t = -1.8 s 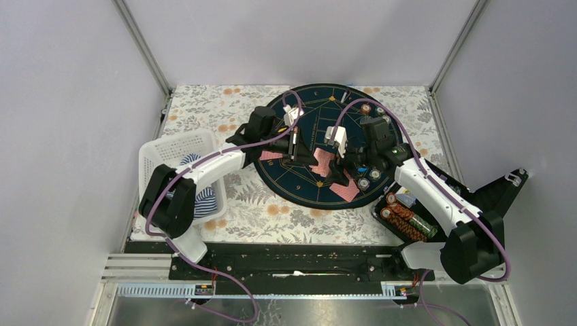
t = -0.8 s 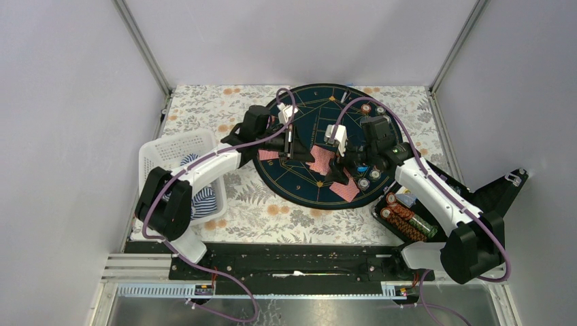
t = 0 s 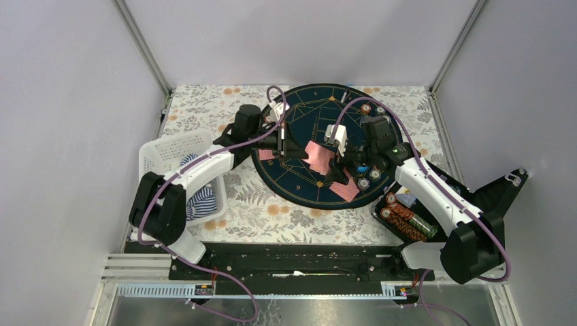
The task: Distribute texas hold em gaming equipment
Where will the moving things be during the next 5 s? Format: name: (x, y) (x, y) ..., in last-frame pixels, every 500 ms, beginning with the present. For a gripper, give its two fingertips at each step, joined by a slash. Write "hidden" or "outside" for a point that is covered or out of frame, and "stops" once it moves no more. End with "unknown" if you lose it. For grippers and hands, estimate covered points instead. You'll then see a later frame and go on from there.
red-backed card deck: (322, 161) (324, 154) (333, 140) (349, 122) (352, 120) (352, 120) (350, 122) (341, 131) (333, 140) (325, 149) (325, 151)
red-backed playing card: (316, 155) (299, 136) (303, 125) (330, 125) hidden (379, 143) (380, 143) hidden hidden hidden hidden
robot's left gripper: (308, 156)/(308, 156) (296, 145)/(296, 145) (285, 120)/(285, 120) (341, 129)/(341, 129) (365, 137)/(365, 137) (368, 141)/(373, 139) (353, 135)/(370, 133) (301, 129)/(320, 125) (288, 118)/(306, 119) (295, 144)/(316, 152) (298, 144)/(319, 155)
robot's right gripper: (325, 178)/(329, 161) (324, 176)/(329, 160) (334, 151)/(343, 137) (347, 138)/(357, 125) (348, 137)/(358, 125) (348, 137)/(358, 125) (348, 138)/(358, 126) (346, 142)/(356, 129) (331, 159)/(337, 144) (326, 166)/(331, 150) (324, 169)/(329, 152)

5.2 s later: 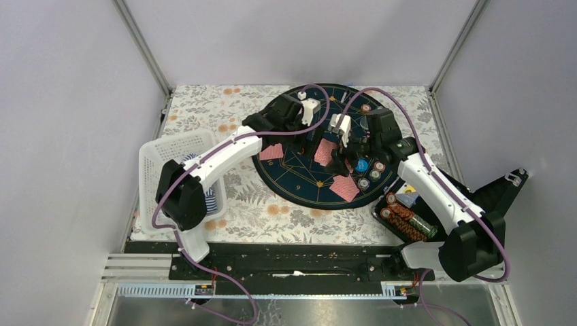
robot's left gripper: (298, 145)/(319, 155) (279, 134)/(297, 136) (313, 152)/(325, 155) (315, 153)/(319, 153) (310, 149)/(318, 149) (321, 160)/(330, 157) (329, 160)/(330, 159) (329, 161)/(330, 160) (328, 160)/(329, 159) (318, 162)/(324, 157) (311, 153)/(313, 152)

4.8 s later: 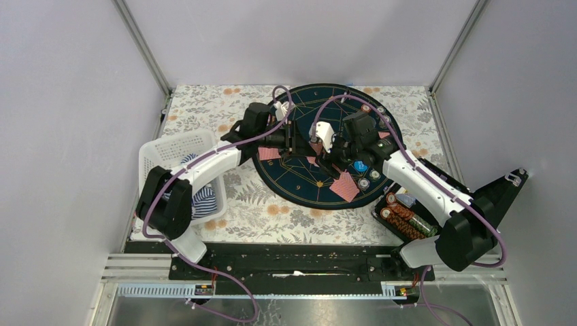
red-backed card deck: (318, 154) (317, 150) (315, 147) (315, 146) (328, 143) (348, 137) (356, 135) stops
red-backed playing card: (317, 152) (315, 147) (313, 143) (310, 141) (298, 124) (302, 109) hidden hidden hidden hidden hidden
red-backed playing card: hidden hidden hidden hidden (336, 141) (348, 137) (356, 135) stops
robot's left gripper: (312, 156)/(316, 154) (310, 151)/(312, 150) (308, 148)/(313, 146) (305, 142)/(306, 141) (293, 131)/(293, 131) (293, 97)/(293, 97) (308, 103)/(308, 103) (313, 107)/(313, 107) (323, 113)/(323, 113) (326, 110)/(327, 110) (325, 110)/(335, 112)
robot's right gripper: (320, 172)/(326, 154) (322, 171)/(329, 154) (321, 167)/(329, 150) (322, 166)/(330, 150) (329, 163)/(339, 148) (346, 156)/(359, 144) (353, 153)/(367, 142) stops

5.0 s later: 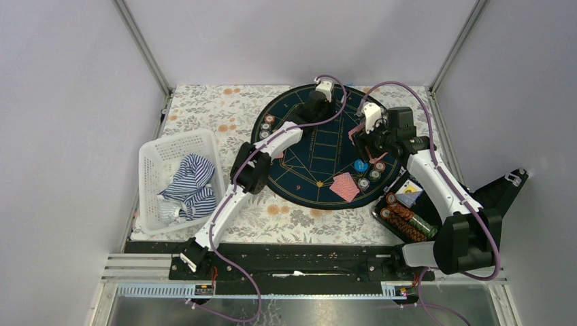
red-backed card deck: (359, 135) (356, 136) (343, 146) (335, 156) (331, 160) (330, 159) (329, 158) (336, 153) (350, 146) (357, 143) (361, 142)
red-backed playing card: (359, 135) (356, 136) (343, 146) (335, 156) (331, 159) (329, 157) (324, 151) (310, 132) hidden hidden hidden
robot's left gripper: (326, 110)/(334, 111) (316, 112)/(330, 113) (312, 108)/(324, 112) (321, 152)/(330, 154) (324, 155)/(331, 155) (327, 160)/(330, 161) (320, 156)/(322, 156) (306, 140)/(306, 140) (296, 111)/(296, 111) (303, 117)/(303, 117) (312, 125)/(312, 125)
robot's right gripper: (355, 152)/(369, 142) (353, 153)/(366, 143) (342, 164)/(352, 151) (333, 174)/(340, 160) (331, 177)/(338, 162) (332, 179)/(339, 163) (333, 178)/(341, 163) (336, 173)/(345, 159) (348, 164)/(360, 152) (356, 160)/(370, 149) (358, 159)/(372, 148)

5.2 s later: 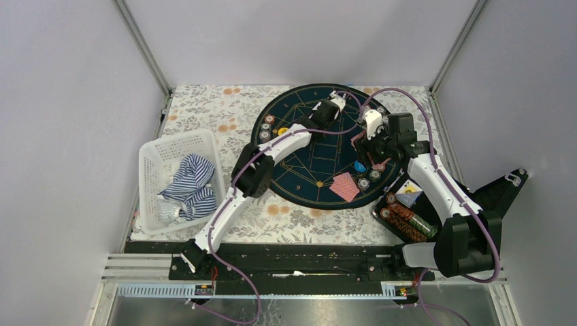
red-backed card deck: (361, 142) (361, 142) (361, 142) (357, 144) (348, 148) (340, 152) (339, 152) (339, 152) (341, 151) stops
red-backed playing card: (361, 142) (361, 142) (361, 142) (357, 144) (348, 148) (340, 151) (339, 150) (335, 147) (314, 133) (307, 119) (323, 131)
robot's left gripper: (318, 126)/(318, 126) (323, 124)/(328, 126) (320, 122)/(333, 127) (304, 98)/(322, 102) (320, 138)/(331, 142) (332, 151)/(341, 151) (336, 152)/(339, 152) (330, 147)/(331, 147) (315, 132)/(315, 132) (299, 108)/(299, 108) (300, 117)/(300, 117)
robot's right gripper: (358, 159)/(372, 148) (359, 159)/(373, 148) (359, 159)/(373, 148) (353, 161)/(366, 150) (346, 166)/(356, 153) (338, 170)/(347, 156) (340, 172)/(349, 158) (341, 172)/(350, 157) stops

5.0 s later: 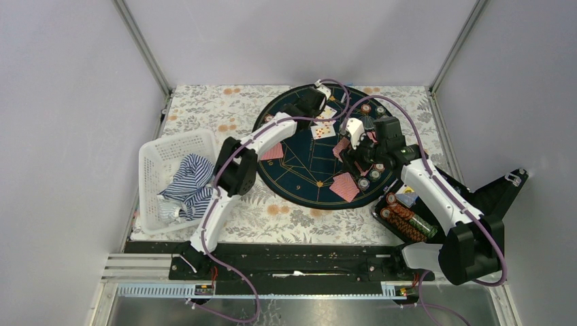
red-backed card deck: (343, 150) (344, 150) (341, 154) (336, 159) (334, 159) (334, 159) (334, 158) (335, 157) stops
red-backed playing card: (343, 150) (344, 150) (341, 154) (336, 159) (334, 159) (332, 157) (330, 155) (318, 145) (317, 139) (319, 138) (324, 140)
robot's left gripper: (300, 119)/(300, 119) (294, 119)/(306, 122) (313, 136)/(322, 137) (327, 156)/(335, 155) (328, 156)/(331, 156) (325, 153)/(329, 152) (328, 153)/(328, 153) (313, 144)/(313, 144) (305, 131)/(305, 131) (320, 133)/(320, 133) (315, 141)/(315, 141)
robot's right gripper: (343, 168)/(353, 153) (343, 168)/(353, 154) (339, 172)/(348, 158) (336, 177)/(344, 161) (338, 178)/(345, 163) (338, 178)/(346, 163) (338, 178)/(346, 162) (338, 176)/(347, 160) stops

